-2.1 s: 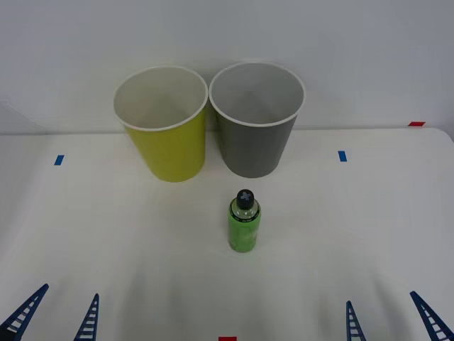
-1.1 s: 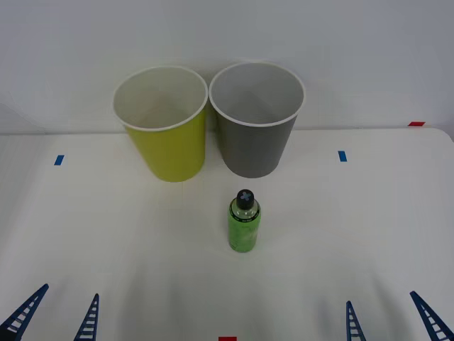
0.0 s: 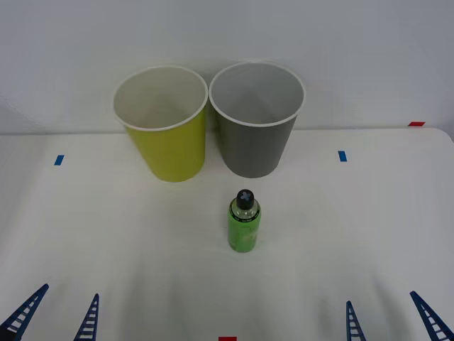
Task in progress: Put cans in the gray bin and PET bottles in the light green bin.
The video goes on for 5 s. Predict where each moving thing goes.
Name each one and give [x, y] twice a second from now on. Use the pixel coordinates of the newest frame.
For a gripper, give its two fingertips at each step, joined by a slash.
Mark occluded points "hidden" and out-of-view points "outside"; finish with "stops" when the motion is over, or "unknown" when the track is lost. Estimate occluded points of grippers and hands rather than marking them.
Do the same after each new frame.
green PET bottle with black cap: [244, 222] [244, 222] [244, 222] [244, 222] [244, 222] [244, 222] [244, 222] [244, 222] [246, 221] [250, 219] [256, 213]
robot's right gripper: [352, 304]/[411, 294] [352, 304]/[411, 294] [352, 304]/[411, 294] [352, 304]/[411, 294] [341, 313]/[397, 302] [287, 295]/[337, 276] [247, 267]/[293, 244] [228, 233]/[272, 213] [223, 215]/[267, 195] [236, 205]/[249, 199] [241, 197]/[248, 194]

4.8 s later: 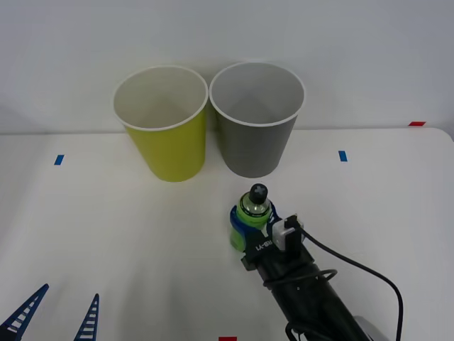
green PET bottle with black cap: [250, 219] [265, 204] [257, 166] [246, 126] [219, 80] [177, 50] [148, 31] [139, 27] [149, 104] [173, 131] [163, 128]
robot's right gripper: [240, 201]/[247, 198] [251, 186]/[259, 182] [254, 153]/[262, 148] [236, 105]/[244, 100] [197, 64]/[205, 59] [142, 3]/outside [119, 13]/[128, 10] [110, 11]/[130, 4] [112, 6]/outside outside [201, 68]/[234, 57]

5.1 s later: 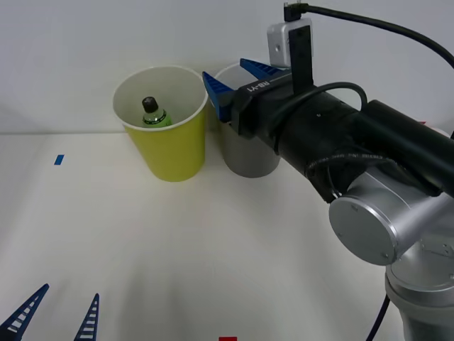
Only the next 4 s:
robot's right gripper: [206, 75]/[239, 64] [235, 137]/[265, 125] [262, 163]/[291, 155] [286, 183]/[315, 173] [328, 227]/[360, 219] [363, 270]/[397, 263] [382, 293]/[418, 288] stops

